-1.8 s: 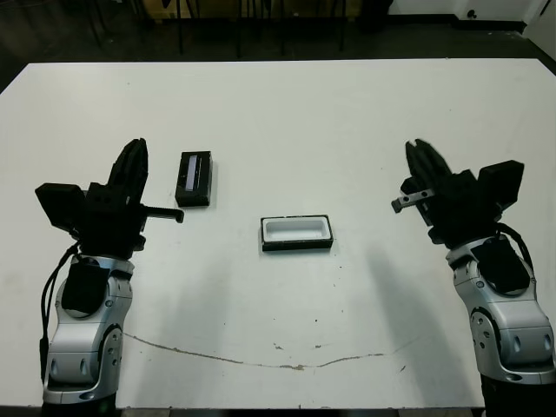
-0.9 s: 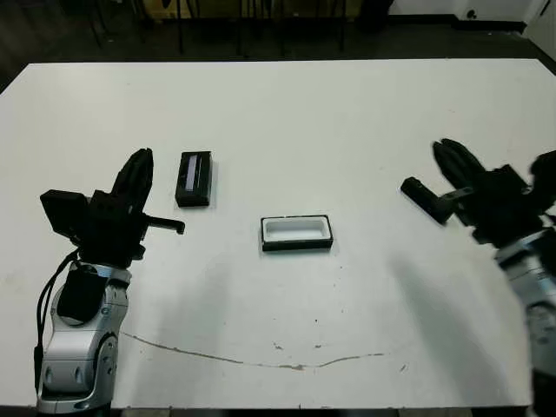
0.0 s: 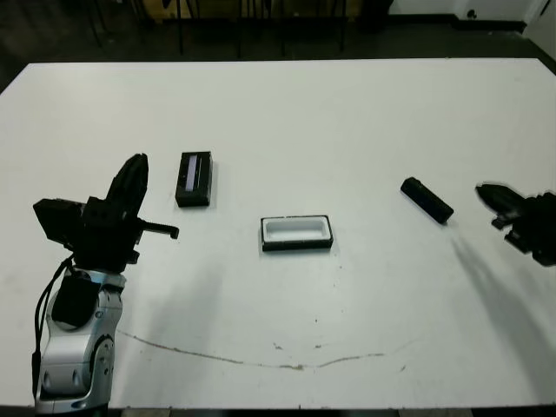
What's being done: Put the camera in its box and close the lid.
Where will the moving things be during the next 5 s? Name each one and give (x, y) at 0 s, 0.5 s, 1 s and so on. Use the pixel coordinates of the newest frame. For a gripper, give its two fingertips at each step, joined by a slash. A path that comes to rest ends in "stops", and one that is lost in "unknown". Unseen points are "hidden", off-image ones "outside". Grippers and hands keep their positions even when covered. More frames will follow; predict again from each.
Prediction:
slim black camera: (427, 201) (427, 201) (427, 201) (427, 201) (427, 201) (427, 201) (427, 201) (430, 193) (415, 185) (375, 188) (342, 206)
left gripper: (138, 154)/(145, 155) (138, 158)/(145, 159) (138, 159)/(145, 160) (137, 161)/(144, 161) (137, 162)/(144, 162) (136, 162)/(143, 162) (135, 162)/(142, 162) (136, 164)/(143, 164) (136, 166)/(143, 166) (137, 169)/(144, 169) (139, 172)/(146, 172)
right gripper: (475, 188)/(483, 183) (460, 214)/(484, 205) (442, 216)/(473, 204) (425, 218)/(463, 203) (410, 218)/(451, 201) (400, 213)/(439, 199) (420, 211)/(435, 204) (428, 205)/(440, 198) (422, 198)/(431, 190) (392, 197)/(397, 185) (360, 206)/(361, 194)

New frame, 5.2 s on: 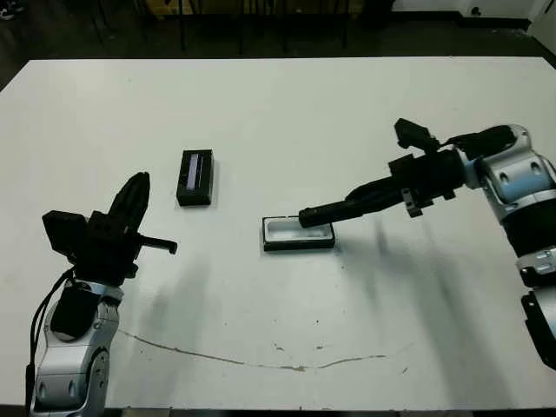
slim black camera: (331, 213) (321, 183) (318, 182) (303, 195) (300, 215) (304, 212) (312, 196) (311, 185) (310, 192) (308, 212) (308, 218)
left gripper: (140, 172)/(147, 172) (141, 173)/(148, 174) (142, 174)/(149, 174) (142, 174)/(149, 174) (142, 174)/(149, 174) (141, 174)/(148, 174) (141, 174)/(148, 174) (142, 174)/(150, 175) (144, 175)/(152, 176) (146, 179)/(153, 179) (149, 181)/(156, 181)
right gripper: (347, 210)/(347, 198) (341, 187)/(342, 173) (334, 194)/(339, 175) (325, 207)/(328, 192) (325, 223)/(328, 214) (328, 221)/(332, 211) (332, 204)/(336, 191) (332, 191)/(336, 179) (332, 196)/(335, 185) (331, 215)/(334, 204) (330, 221)/(334, 210)

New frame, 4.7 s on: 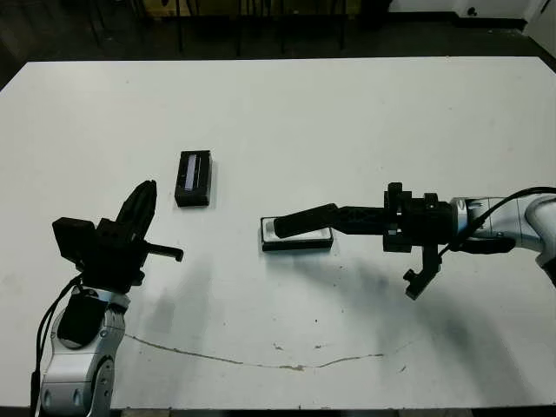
slim black camera: (307, 221) (309, 217) (311, 215) (312, 219) (307, 223) (292, 224) (292, 225) (297, 228) stops
right gripper: (330, 223)/(334, 212) (331, 219)/(334, 208) (331, 217)/(335, 206) (332, 221)/(335, 210) (328, 225)/(330, 214) (312, 226)/(315, 215) (314, 211)/(323, 207) (326, 181)/(347, 197) (330, 163)/(351, 185) (324, 163)/(336, 170) (318, 164)/(321, 156)

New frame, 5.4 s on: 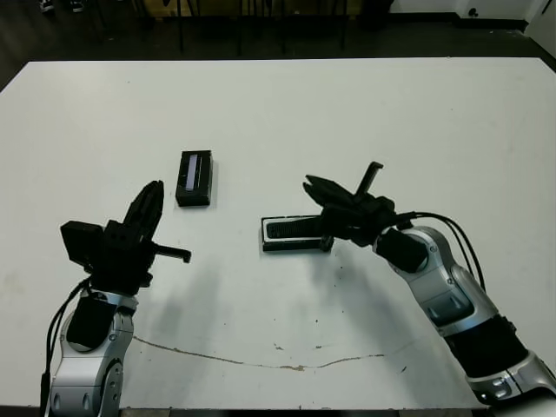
left gripper: (154, 181)/(161, 181) (156, 184)/(163, 184) (157, 185)/(164, 185) (158, 185)/(165, 185) (159, 184)/(166, 184) (159, 184)/(166, 184) (158, 183)/(165, 183) (150, 176)/(157, 176) (136, 147)/(146, 148) (138, 110)/(158, 113) (166, 149)/(202, 153)
right gripper: (303, 183)/(306, 175) (318, 207)/(320, 200) (328, 211)/(330, 204) (330, 195)/(333, 187) (318, 178)/(322, 170) (298, 204)/(302, 196) (309, 215)/(313, 207) (334, 221)/(338, 215) (363, 205)/(369, 199) (406, 153)/(414, 148) (405, 145)/(414, 140)

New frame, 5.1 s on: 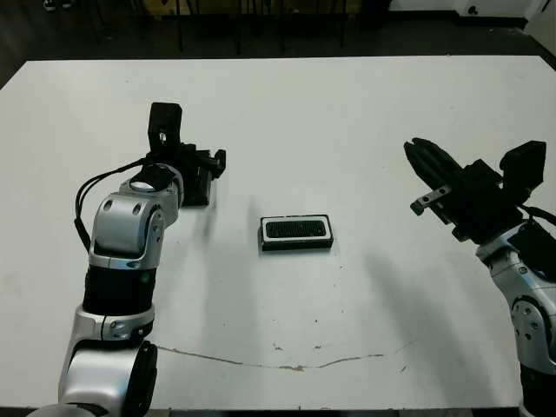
black box lid with label: (194, 179) (194, 179) (194, 179) (192, 178) (197, 169) (213, 150) (230, 142) (253, 180) (276, 218) (283, 218) (281, 211)
left gripper: (171, 157)/(210, 161) (166, 166)/(214, 173) (167, 176)/(214, 183) (169, 183)/(209, 189) (174, 176)/(209, 186) (187, 155)/(220, 173) (202, 143)/(232, 169) (227, 173)/(245, 203) (252, 203)/(259, 236) (259, 202)/(263, 236) (257, 198)/(263, 231)
right gripper: (405, 143)/(414, 138) (399, 149)/(407, 144) (397, 153)/(405, 148) (397, 157)/(405, 152) (397, 161)/(405, 157) (400, 166)/(407, 161) (402, 170)/(409, 165) (402, 172)/(409, 168) (401, 174)/(409, 170) (399, 177)/(407, 172) (398, 180)/(406, 175)

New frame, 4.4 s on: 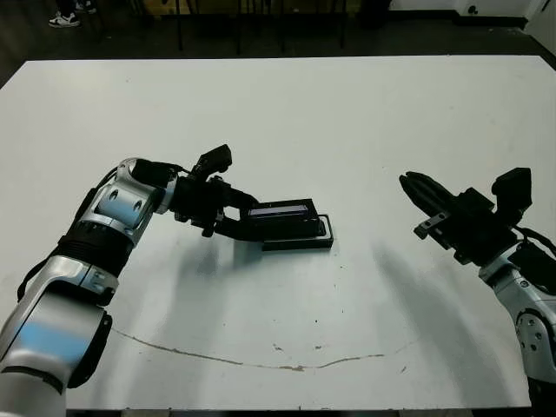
black box lid with label: (283, 219) (281, 212) (279, 206) (283, 214) (288, 220) (294, 225) (301, 230) stops
left gripper: (259, 203)/(263, 237) (257, 199)/(263, 232) (256, 195)/(262, 226) (259, 202)/(265, 234) (265, 205)/(269, 240) (272, 209)/(277, 245) (280, 212)/(287, 250) (277, 212)/(280, 256) (266, 209)/(264, 264) (203, 198)/(215, 255) (209, 177)/(233, 214)
right gripper: (400, 176)/(407, 172) (398, 179)/(406, 174) (396, 182)/(404, 177) (397, 182)/(404, 177) (396, 182)/(404, 178) (396, 183)/(404, 179) (397, 184)/(405, 180) (395, 185)/(403, 181) (393, 188)/(401, 183) (392, 192)/(400, 187) (396, 192)/(404, 188)

